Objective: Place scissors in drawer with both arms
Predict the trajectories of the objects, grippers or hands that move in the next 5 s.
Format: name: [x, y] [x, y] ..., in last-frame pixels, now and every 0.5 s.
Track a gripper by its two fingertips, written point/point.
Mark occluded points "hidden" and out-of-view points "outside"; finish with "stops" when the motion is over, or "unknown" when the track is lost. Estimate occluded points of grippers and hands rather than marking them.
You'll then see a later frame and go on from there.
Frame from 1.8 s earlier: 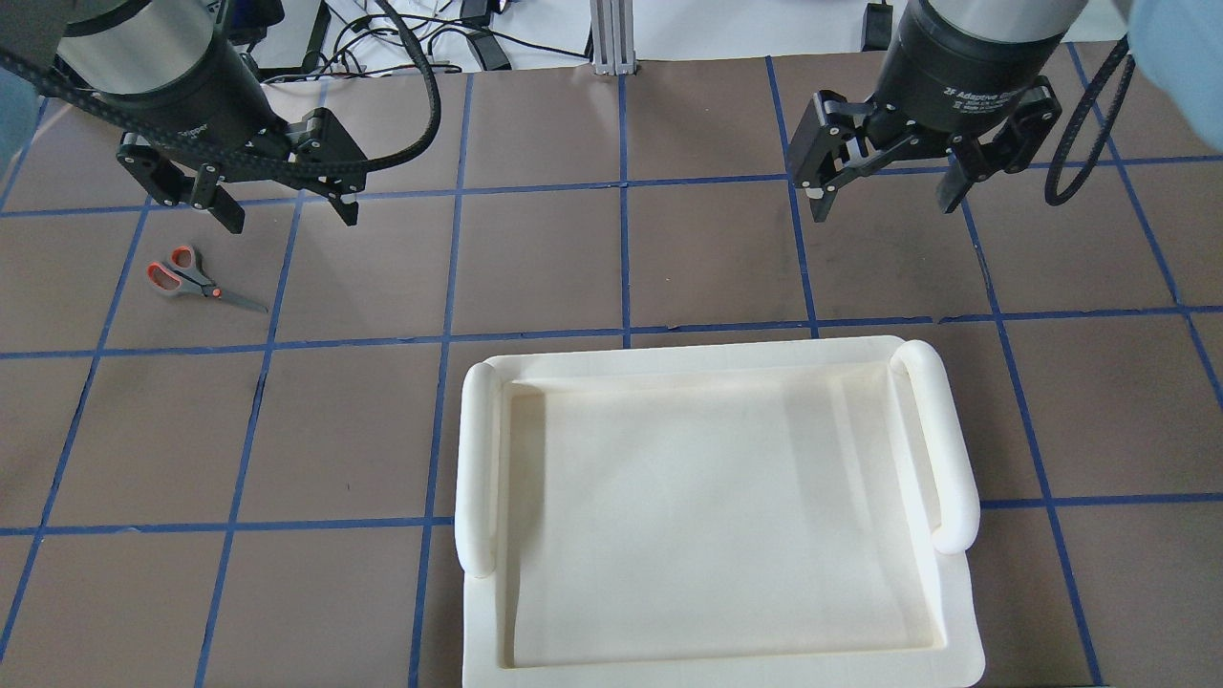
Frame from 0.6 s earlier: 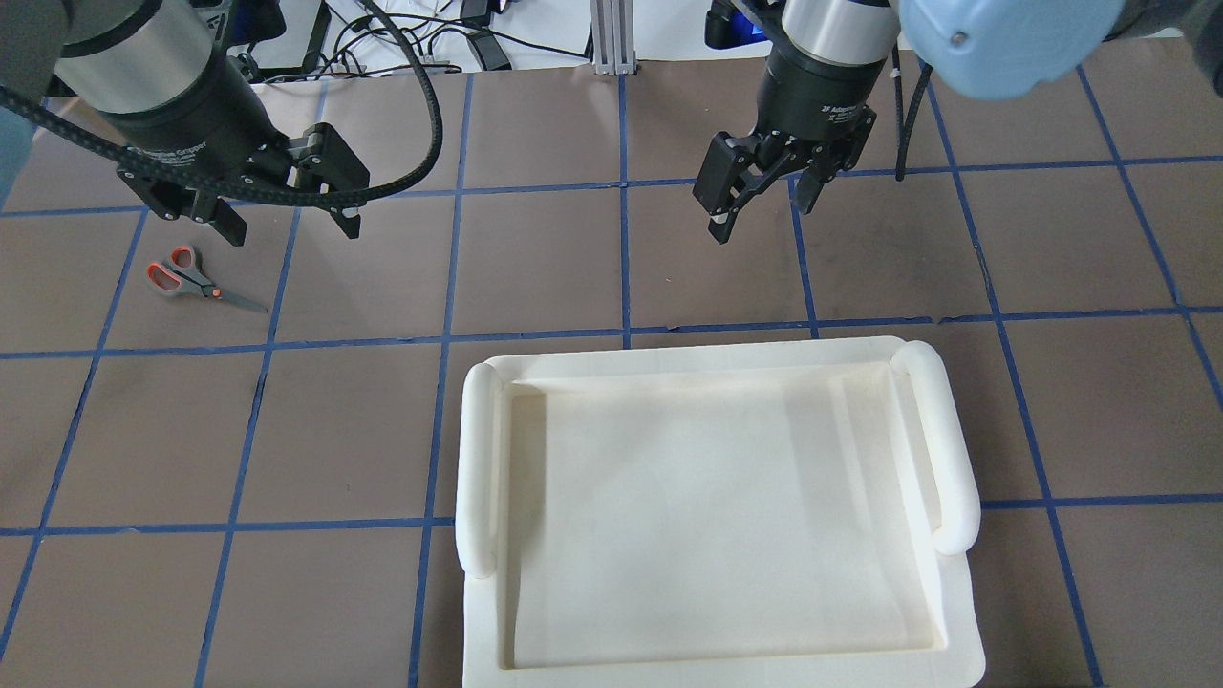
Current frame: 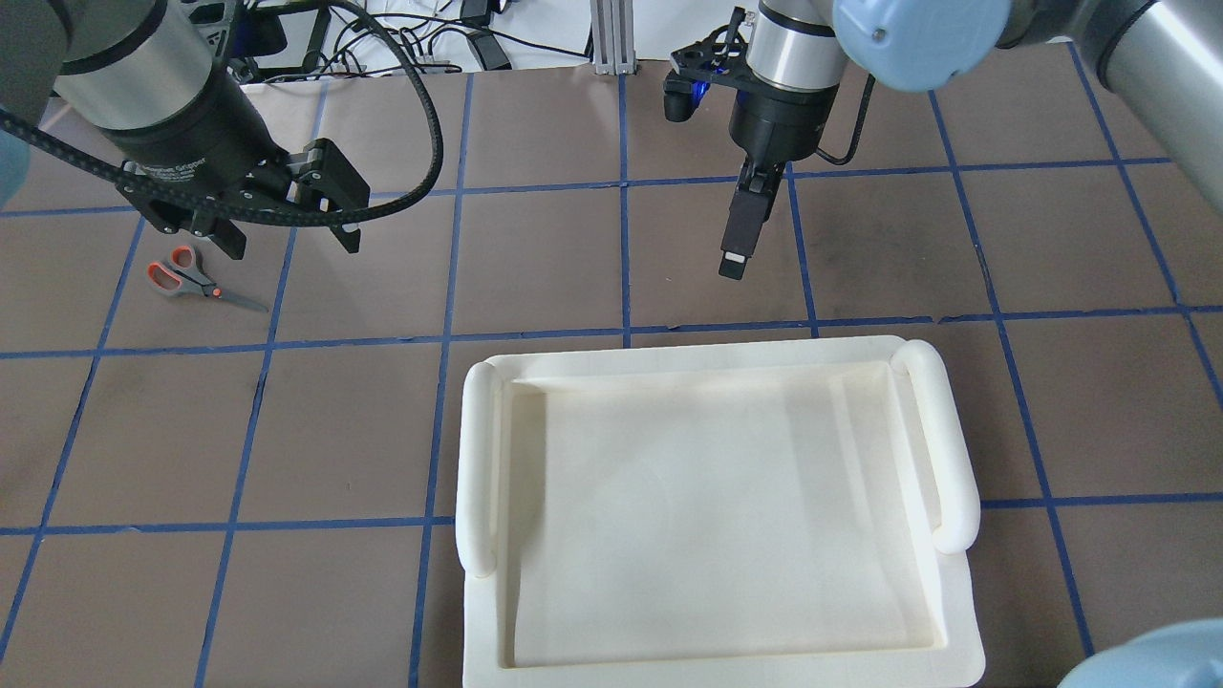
wooden drawer with white handle: hidden hidden hidden hidden hidden hidden hidden hidden [671, 403] [668, 383] [667, 353]
robot's left gripper: [249, 251]/[353, 245] [251, 253]/[356, 246] [256, 261]/[359, 254] [233, 246]/[332, 249] [189, 251]/[278, 258] [112, 260]/[187, 276] [81, 266]/[144, 288] [79, 254]/[120, 295] [123, 246]/[132, 302] [127, 228]/[123, 288] [158, 228]/[137, 286]
robot's right gripper: [730, 275]/[748, 224] [703, 319]/[695, 268] [682, 340]/[673, 294] [677, 364]/[670, 320] [675, 372]/[669, 330] [691, 358]/[683, 314] [697, 376]/[688, 334] [695, 374]/[685, 336] [692, 354]/[686, 326] [684, 316]/[680, 298] [682, 285]/[678, 267]

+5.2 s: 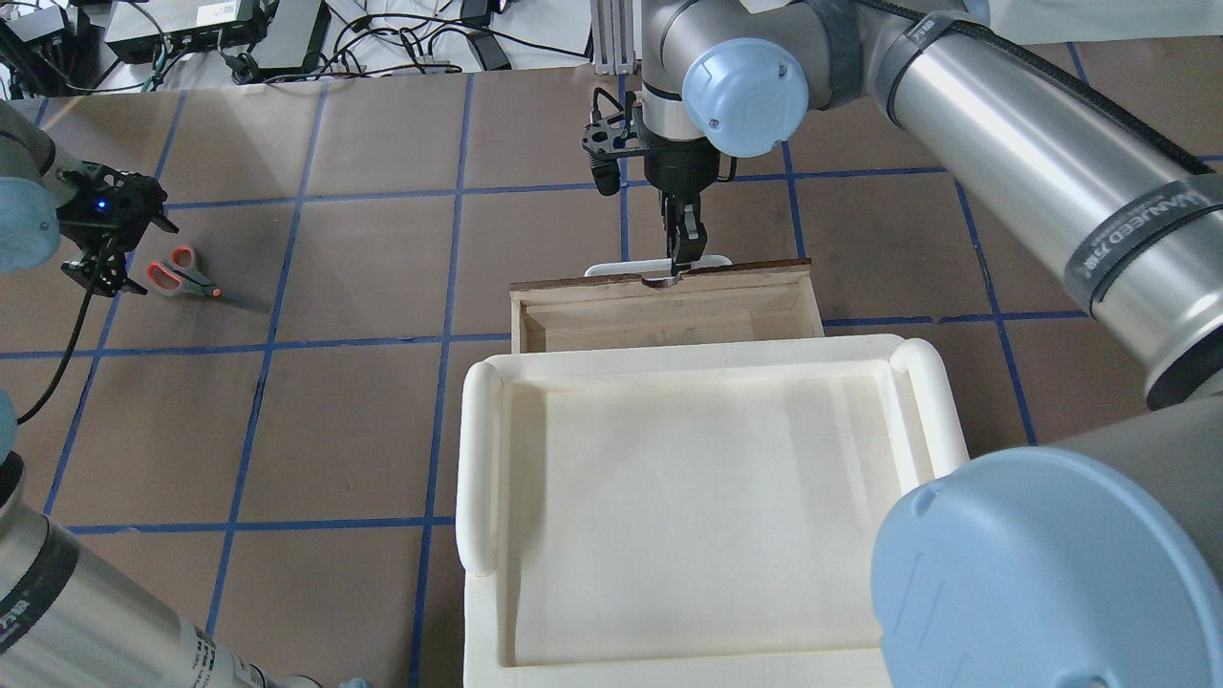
orange-handled scissors: [199, 283] [199, 283] [199, 283] [199, 283] [202, 264] [206, 244] [283, 210] [369, 202] [444, 208] [519, 215] [587, 245]
wooden drawer with white handle: [667, 342] [664, 330] [662, 319] [660, 307] stops
robot's left gripper: [172, 234]/[143, 289] [200, 252]/[166, 299] [215, 260]/[185, 303] [214, 276]/[200, 296] [215, 271]/[203, 290] [224, 237]/[214, 257] [297, 199]/[290, 221] [366, 195]/[363, 218] [449, 201]/[450, 225] [523, 210]/[527, 233] [589, 236]/[596, 260]
robot's right gripper: [682, 274]/[678, 257] [684, 249]/[680, 232] [678, 235]/[674, 218] [680, 228]/[676, 207] [707, 194]/[714, 137] [732, 189]/[780, 137] [774, 205]/[857, 175] [781, 199]/[873, 180] stops

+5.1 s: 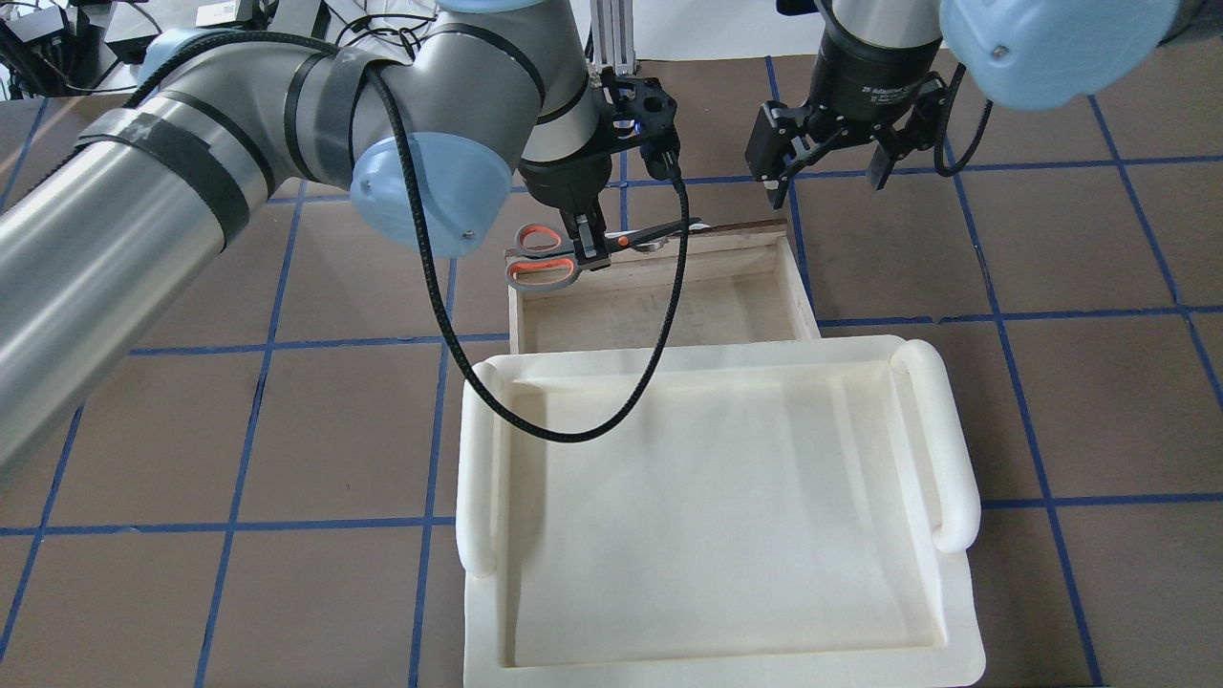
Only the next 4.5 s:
orange-handled scissors: [594, 248] [619, 292] [637, 326] [638, 336] stops
robot's left gripper: [595, 241]/[601, 265] [637, 287]/[644, 311] [634, 324]/[640, 347] [633, 337]/[638, 359] [629, 293]/[643, 347] [561, 245]/[589, 312] [434, 194]/[479, 258] [283, 178]/[363, 217] [204, 207]/[302, 216] [188, 241]/[294, 238]
robot's right gripper: [779, 199]/[870, 182] [778, 199]/[870, 181] [779, 198]/[871, 181] [779, 197]/[871, 180] [778, 199]/[869, 181] [764, 163]/[850, 147] [703, 147]/[783, 141] [670, 155]/[747, 154] [738, 165]/[826, 158] [787, 195]/[881, 188]

